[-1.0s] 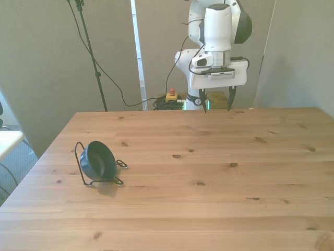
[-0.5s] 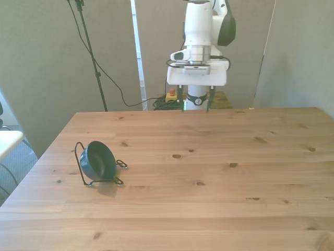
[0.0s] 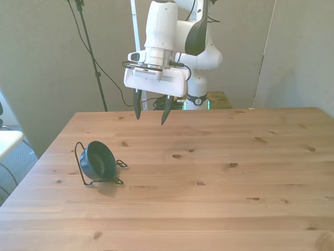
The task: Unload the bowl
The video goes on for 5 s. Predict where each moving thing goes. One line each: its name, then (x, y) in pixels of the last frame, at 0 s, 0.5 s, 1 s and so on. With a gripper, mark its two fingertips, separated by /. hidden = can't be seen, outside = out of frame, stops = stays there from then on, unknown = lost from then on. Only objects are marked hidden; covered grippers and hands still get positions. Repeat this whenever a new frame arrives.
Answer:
blue bowl: (98, 161) (98, 161) (98, 161) (98, 161) (99, 161) (107, 157) (135, 151) (164, 145) (188, 145) (183, 149) (182, 150)
gripper: (140, 116)/(162, 121) (108, 122)/(126, 134) (87, 136)/(103, 151) (82, 137)/(97, 153) (87, 140)/(97, 150) (89, 143)/(92, 146) (93, 141)/(93, 141) (151, 134)/(151, 134) (173, 141)/(173, 141) (166, 145)/(166, 145) (154, 138)/(162, 137)

